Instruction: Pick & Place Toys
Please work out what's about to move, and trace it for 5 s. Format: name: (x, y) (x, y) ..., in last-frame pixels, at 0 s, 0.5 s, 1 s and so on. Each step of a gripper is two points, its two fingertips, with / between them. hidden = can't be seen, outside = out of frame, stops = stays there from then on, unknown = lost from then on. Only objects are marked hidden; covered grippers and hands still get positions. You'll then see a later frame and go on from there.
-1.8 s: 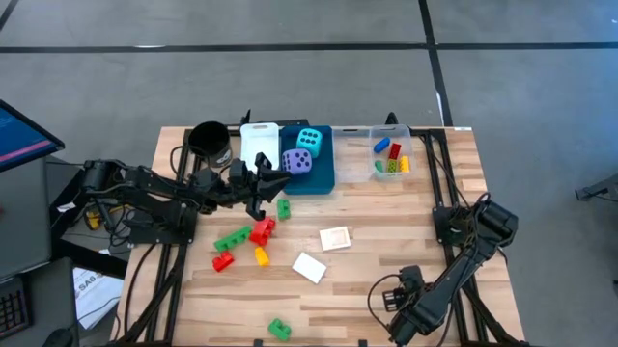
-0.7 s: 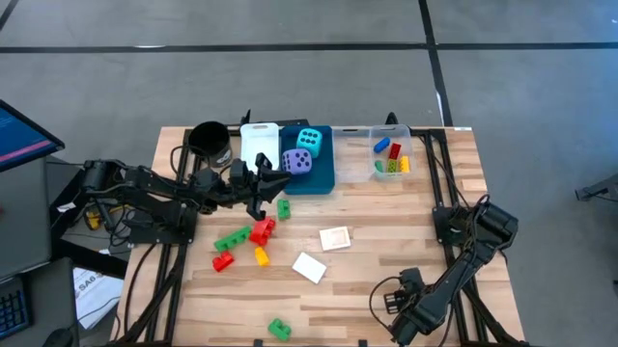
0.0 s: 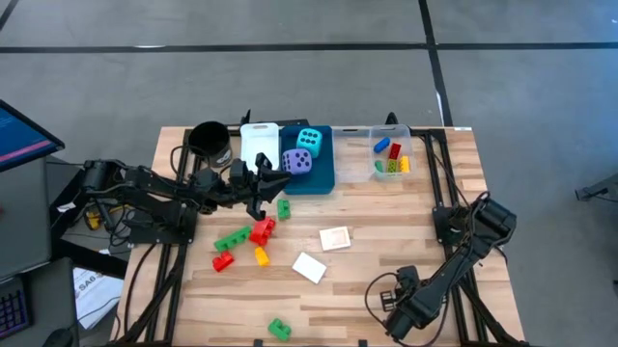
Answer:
robot's left gripper: (292, 173)/(291, 178) (292, 173)/(291, 178) (292, 179)/(292, 183) (298, 194)/(298, 199) (299, 203)/(298, 208) (298, 220)/(297, 225) (296, 231)/(295, 236) (296, 224)/(296, 229) (298, 206)/(297, 210) (300, 212)/(300, 217) (300, 214)/(300, 219)
robot's right gripper: (405, 295)/(413, 294) (409, 281)/(418, 279) (374, 236)/(383, 233) (368, 170)/(376, 167) (375, 136)/(382, 132) (389, 148)/(396, 143) (371, 157)/(385, 146) (354, 190)/(366, 172) (351, 234)/(361, 215) (317, 263)/(315, 241) (308, 259)/(307, 238)

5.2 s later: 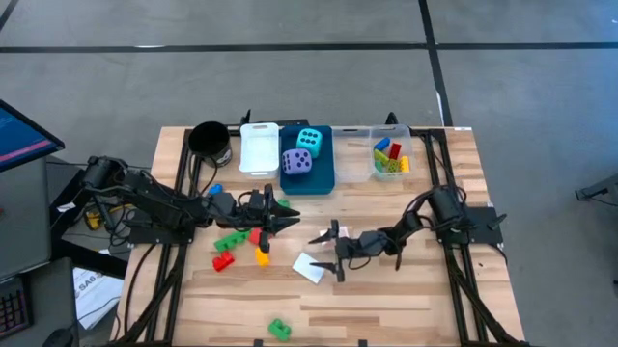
robot's left gripper: (300, 214)/(300, 219) (300, 216)/(300, 221) (296, 220)/(297, 225) (295, 215)/(298, 221) (287, 213)/(290, 232) (274, 204)/(279, 225) (272, 199)/(278, 221) (274, 194)/(279, 216) (276, 200)/(280, 221) (279, 202)/(283, 223) (280, 203)/(284, 222)

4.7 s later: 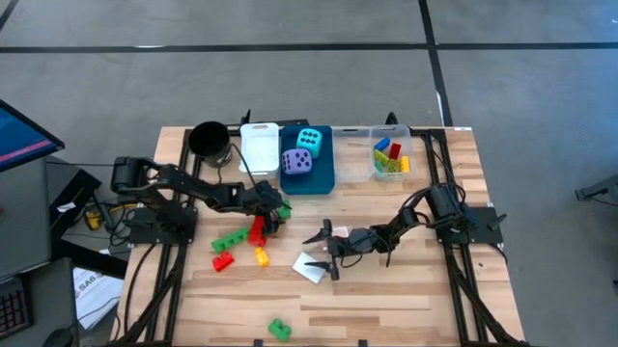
small green block: (284, 209) (285, 210) (290, 210) (298, 209) (291, 188) (265, 157) (252, 140) (257, 149) (266, 167) stops
robot's left gripper: (279, 202)/(284, 223) (280, 204)/(284, 220) (285, 203)/(289, 218) (296, 204)/(299, 220) (291, 181)/(296, 198) (259, 150)/(272, 163) (247, 138)/(263, 147) (240, 130)/(258, 138) (244, 131)/(263, 142) (267, 170)/(273, 187) (267, 195)/(270, 214)

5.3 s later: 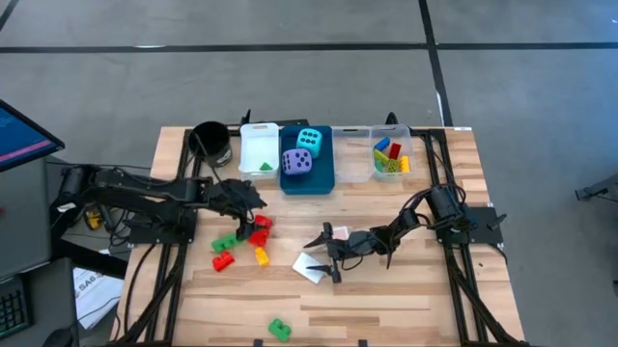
robot's left gripper: (266, 206)/(268, 227) (255, 211)/(266, 226) (244, 226)/(259, 235) (247, 228)/(264, 240) (256, 224)/(274, 234) (257, 228)/(275, 238) (256, 227)/(274, 239) (256, 225)/(273, 238) (254, 223)/(271, 237) (256, 223)/(269, 234) (259, 226)/(269, 235)

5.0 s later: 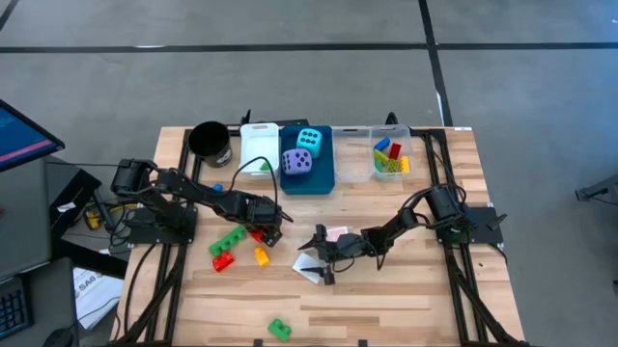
large red block: (261, 228) (265, 209) (248, 150) (260, 142) stops
robot's left gripper: (259, 226)/(269, 235) (263, 211)/(273, 219) (248, 154)/(260, 160) (257, 145)/(269, 152) (258, 147)/(274, 158) (267, 155)/(275, 171) (267, 188)/(271, 208) (240, 203)/(249, 221) (232, 211)/(243, 228) (230, 224)/(241, 239) (216, 233)/(229, 246)
robot's right gripper: (300, 269)/(298, 250) (300, 269)/(298, 250) (298, 269)/(296, 250) (298, 269)/(295, 250) (298, 270)/(296, 251) (289, 248)/(290, 230) (280, 254)/(279, 234) (280, 267)/(279, 246) (278, 252)/(278, 232) stops

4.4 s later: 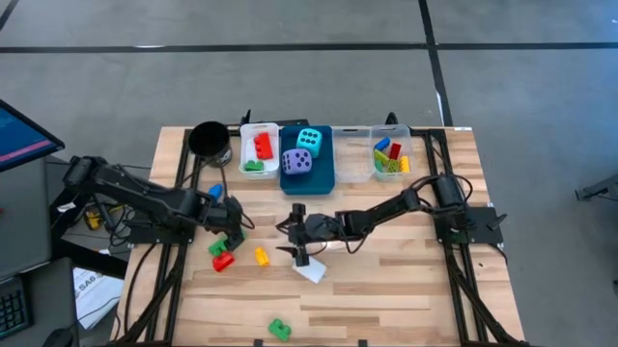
long green block: (227, 241) (224, 240) (221, 239) (224, 230) (236, 207) (249, 184) (249, 157) (248, 138) (256, 145) stops
robot's left gripper: (229, 221)/(241, 237) (218, 231)/(231, 245) (217, 232)/(229, 244) (226, 230)/(232, 235) (249, 216)/(255, 221) (255, 182)/(262, 188) (248, 147)/(256, 153) (250, 135)/(258, 140) (253, 138)/(263, 144) (252, 139)/(263, 148) (235, 173)/(244, 182)

